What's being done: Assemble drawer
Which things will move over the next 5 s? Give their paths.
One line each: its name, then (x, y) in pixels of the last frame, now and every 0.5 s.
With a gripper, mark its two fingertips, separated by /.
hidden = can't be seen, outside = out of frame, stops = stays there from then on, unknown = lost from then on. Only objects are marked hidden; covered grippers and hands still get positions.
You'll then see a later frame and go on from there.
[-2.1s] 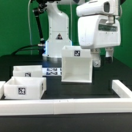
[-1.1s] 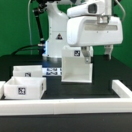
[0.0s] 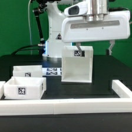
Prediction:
white drawer housing: (77, 64) (77, 64) (77, 64) (77, 64) (77, 64) (76, 64) (76, 65) (78, 69) (80, 73) (81, 77) (83, 78)
gripper: (85, 54)/(106, 53) (83, 45)/(103, 44) (83, 45)/(102, 44) (82, 48)/(100, 47) (82, 53)/(100, 53) (90, 53)/(92, 53) (91, 53)/(92, 53) (92, 55)/(93, 55) (97, 60)/(99, 60) (100, 64)/(101, 64) (102, 64)/(104, 64)

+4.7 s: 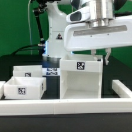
white drawer housing: (81, 79) (84, 78) (90, 77) (95, 76) (101, 77) (106, 79) stops
gripper: (101, 65)/(103, 65) (103, 63)/(105, 63) (106, 62)/(108, 62) (107, 60)/(108, 60) (108, 61)/(109, 61) (112, 64)/(113, 63) (113, 64)/(114, 63) (109, 60)/(121, 57) (100, 50)/(119, 46) (93, 52)/(116, 47) (87, 53)/(110, 49)

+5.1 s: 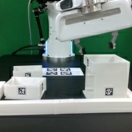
white drawer with knob: (25, 88) (25, 88) (25, 88) (25, 88) (25, 88) (25, 88) (26, 88) (26, 88) (34, 84) (42, 82) (48, 84)
gripper: (86, 53)/(109, 49) (54, 57)/(75, 54) (49, 58)/(70, 55) (34, 72)/(55, 70) (30, 85)/(51, 84) (33, 90)/(52, 89) (42, 90)/(47, 90) (44, 90)/(45, 90) (49, 82)/(51, 82) (51, 81)/(52, 80) (55, 81)/(56, 80)

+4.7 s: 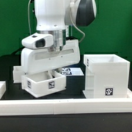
white drawer with knob: (44, 83) (51, 84) (58, 85) (62, 87) (67, 89) (71, 89) (72, 90) (75, 92) (76, 92) (79, 92) (81, 92)
gripper: (53, 81)/(54, 81) (54, 81)/(55, 81) (55, 82)/(56, 81) (55, 84)/(55, 83) (59, 86)/(59, 86) (63, 87)/(63, 86) (64, 88)/(63, 88) (66, 89)/(66, 89) (66, 90)/(65, 89) (67, 90)/(67, 89) (70, 90)/(69, 89)

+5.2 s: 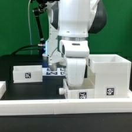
white drawer with knob: (81, 92) (86, 92) (86, 92) (86, 92) (86, 92) (86, 92) (86, 92) (86, 92) (87, 92) (95, 92) (101, 92)
gripper: (70, 90)/(69, 89) (73, 89)/(73, 89) (74, 90)/(73, 87) (74, 80)/(73, 73) (60, 76)/(59, 69) (53, 85)/(52, 76) (52, 95)/(51, 84) (58, 96)/(58, 86) (65, 97)/(63, 87) (77, 96)/(74, 86) (88, 97)/(83, 87)

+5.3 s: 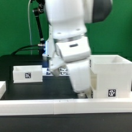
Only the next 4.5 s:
gripper: (82, 96)/(78, 86) (49, 92)/(51, 82) (39, 79)/(44, 71) (38, 79)/(46, 71) (28, 77)/(42, 70) (26, 67)/(43, 63) (27, 67)/(45, 64) (29, 67)/(47, 65) (30, 70)/(47, 69) (31, 75)/(48, 74)

